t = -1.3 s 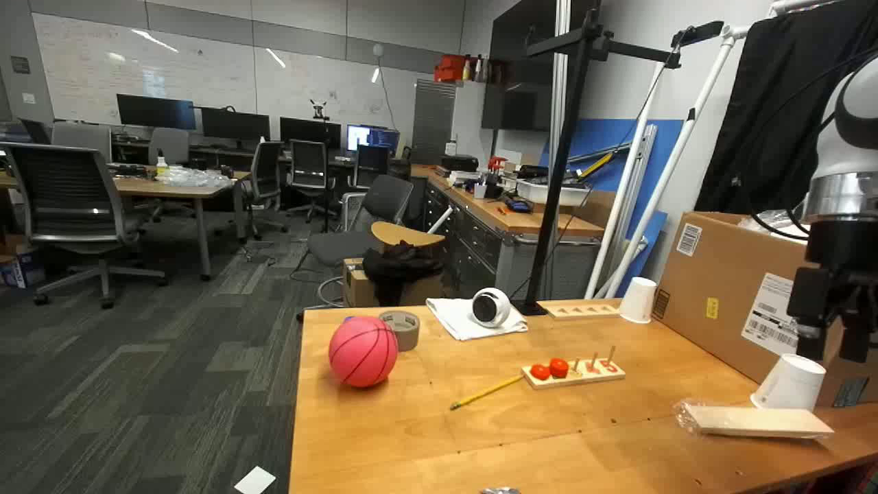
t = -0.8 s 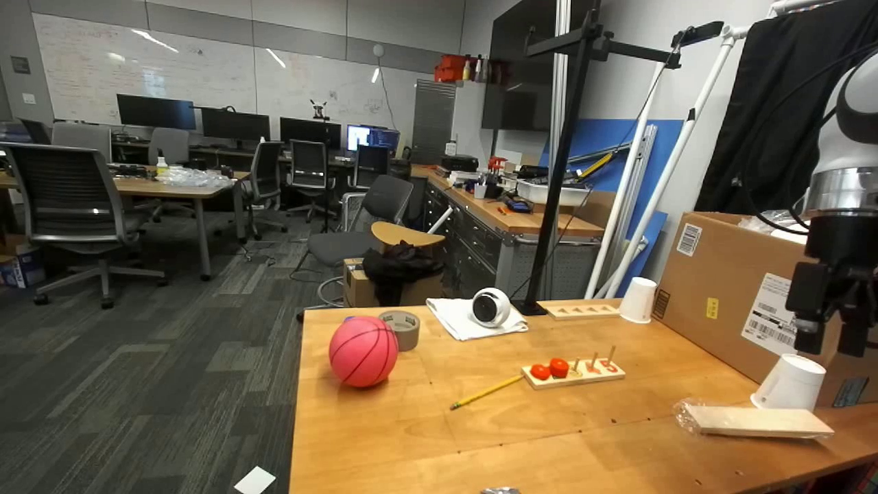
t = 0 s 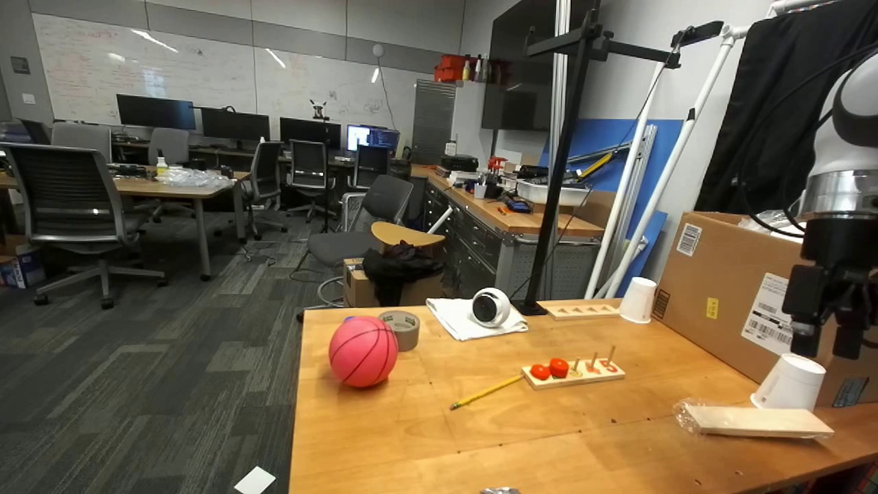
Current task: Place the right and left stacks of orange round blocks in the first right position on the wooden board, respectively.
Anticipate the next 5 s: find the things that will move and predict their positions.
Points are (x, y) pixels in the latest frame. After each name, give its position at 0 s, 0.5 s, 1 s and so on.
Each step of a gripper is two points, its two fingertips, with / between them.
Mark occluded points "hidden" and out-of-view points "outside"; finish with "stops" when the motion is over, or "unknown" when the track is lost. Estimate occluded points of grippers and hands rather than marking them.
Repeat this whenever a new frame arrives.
gripper: (845, 356)/(807, 356) (732, 347)/(713, 356) (654, 347)/(654, 369) (580, 336)/(594, 359) (552, 323)/(573, 346) (551, 324)/(572, 345) (548, 321)/(568, 342) (555, 335)/(574, 356) (563, 350)/(583, 373) (549, 352)/(568, 378) (553, 349)/(574, 378)

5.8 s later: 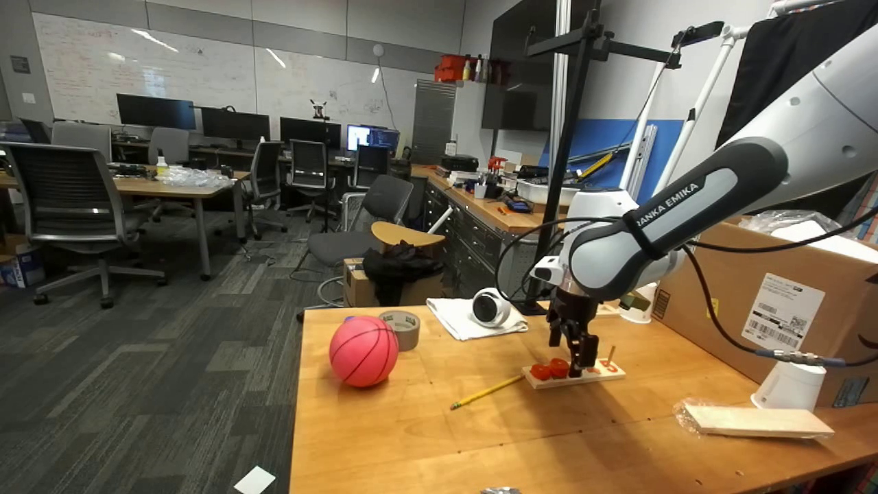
orange round block: (558, 365) (558, 365) (559, 364) (564, 357) (580, 339) (611, 329) (620, 325) (628, 332) (624, 335) stops
orange round block: (558, 370) (558, 370) (558, 370) (561, 364) (577, 344) (609, 333) (619, 331) (625, 336) (628, 350) stops
gripper: (555, 347)/(574, 376) (555, 351)/(572, 377) (559, 363)/(567, 376) (561, 356)/(569, 369) (576, 337)/(583, 350) (610, 325)/(616, 338) (621, 323)/(626, 335) (628, 329)/(633, 341) (624, 336)/(628, 348) stops

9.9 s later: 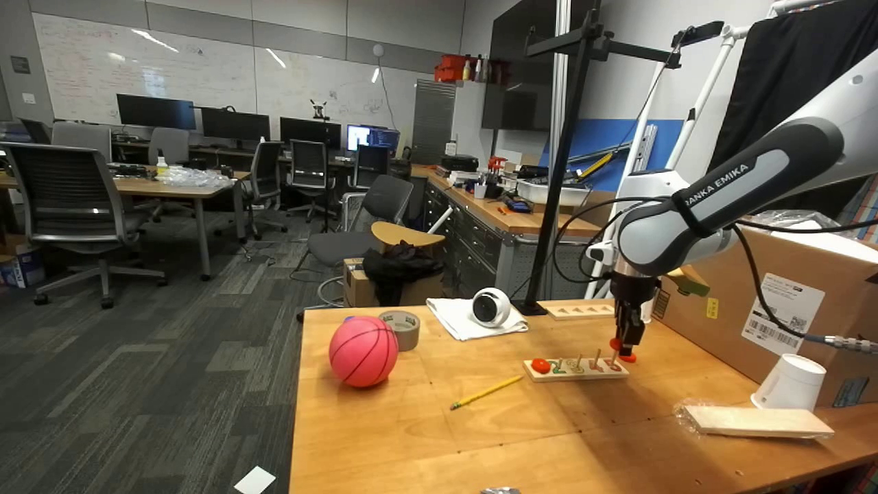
orange round block: (619, 343) (619, 341) (619, 340) (617, 340) (616, 338) (617, 338) (617, 340) (619, 342) (621, 348) (616, 366) (616, 366)
gripper: (621, 343)/(625, 355) (621, 340)/(625, 351) (621, 340)/(625, 352) (619, 341)/(623, 352) (617, 337)/(620, 348) (621, 337)/(624, 348) (619, 339)/(622, 350) (621, 340)/(625, 352) (625, 348)/(628, 359) (623, 331)/(630, 353) (632, 307)/(639, 331)

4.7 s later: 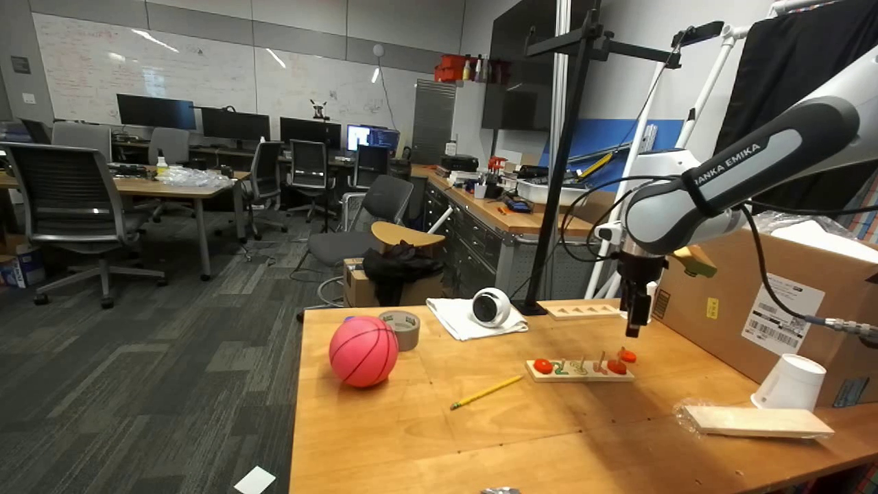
orange round block: (627, 355) (627, 355) (627, 355) (627, 355) (627, 355) (627, 355) (627, 353) (629, 348) (634, 326) (642, 323) (634, 330)
gripper: (625, 312)/(632, 337) (637, 313)/(644, 336) (627, 324)/(634, 346) (623, 337)/(629, 357) (622, 342)/(628, 362) (626, 347)/(632, 363) (626, 349)/(629, 358) (627, 345)/(630, 353) (634, 323)/(637, 332) (642, 320)/(646, 330) (628, 331)/(633, 341)

